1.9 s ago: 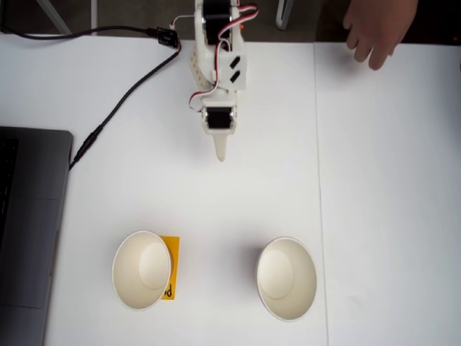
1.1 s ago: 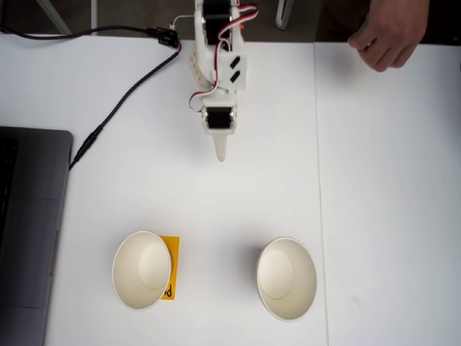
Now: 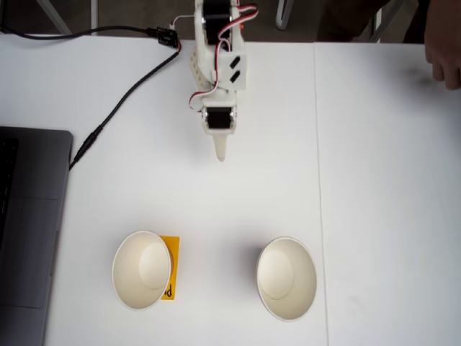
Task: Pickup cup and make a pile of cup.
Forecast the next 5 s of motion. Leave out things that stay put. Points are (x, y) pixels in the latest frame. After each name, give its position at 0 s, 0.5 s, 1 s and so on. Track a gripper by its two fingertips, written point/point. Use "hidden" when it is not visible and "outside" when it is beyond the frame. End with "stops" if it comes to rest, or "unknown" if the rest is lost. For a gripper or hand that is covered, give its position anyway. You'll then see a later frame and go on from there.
white robot gripper: (221, 160)/(221, 157) (221, 160)/(221, 157) (221, 160)/(221, 157) (222, 162)/(222, 159) (224, 195)/(224, 192) (226, 232)/(226, 229) (192, 263)/(193, 259) (163, 268)/(166, 262) (144, 256)/(148, 249) (140, 256)/(146, 242) (138, 261)/(148, 238)

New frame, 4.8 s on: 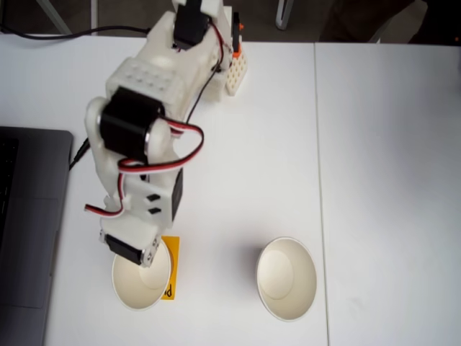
brown paper cup with yellow note: (143, 270) (143, 270) (143, 270) (143, 270) (143, 270) (143, 270) (143, 270) (143, 270) (142, 271) (140, 272) (126, 277)
white robot gripper: (140, 258)/(148, 239) (134, 265)/(147, 235) (129, 271)/(147, 231) (134, 265)/(150, 225) (142, 263)/(155, 225) (146, 264)/(158, 226) (147, 262)/(159, 226) (146, 258)/(156, 230) (146, 252)/(152, 234) (147, 248)/(150, 237) (137, 257)/(142, 247)

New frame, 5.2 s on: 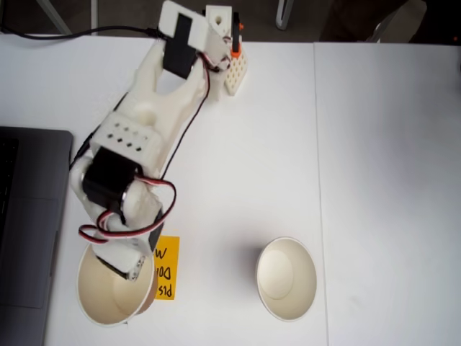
brown paper cup with yellow note: (117, 279) (120, 263) (198, 227) (283, 210) (292, 229) (301, 246) (309, 251) (311, 256) (302, 261) (297, 262) (296, 261)
white robot gripper: (131, 262)/(136, 252) (133, 238)/(137, 230) (205, 218)/(205, 212) (278, 201)/(277, 195) (284, 220)/(283, 213) (291, 234)/(289, 227) (301, 232)/(298, 225) (304, 234)/(301, 227) (296, 240)/(293, 233) (292, 242)/(290, 234) (292, 241)/(290, 233)

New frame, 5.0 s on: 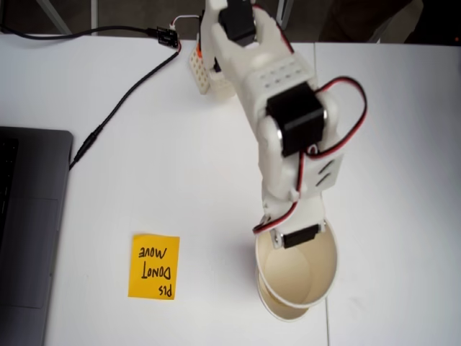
brown paper cup with yellow note: (296, 261) (300, 259) (304, 257) (301, 259) (285, 268) (282, 270) (283, 268) (283, 267) (283, 266) (292, 270) (289, 270)
white robot gripper: (292, 241)/(290, 233) (296, 239)/(293, 232) (299, 238)/(296, 231) (300, 243)/(296, 231) (300, 263)/(296, 231) (303, 272)/(296, 231) (290, 272)/(285, 232) (284, 244)/(282, 233) (284, 240)/(282, 232) (284, 242)/(281, 228) (280, 258)/(275, 217)

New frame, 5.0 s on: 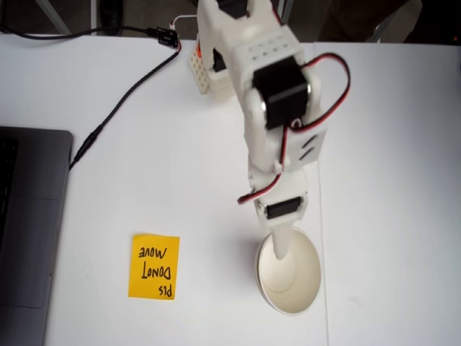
white robot gripper: (280, 258)/(275, 217) (233, 239)/(232, 204) (218, 228)/(218, 210) (214, 212)/(215, 199) (211, 196)/(211, 189) (211, 176)/(211, 173) (213, 161)/(213, 158) (215, 161)/(215, 158) (218, 162)/(218, 159) stops

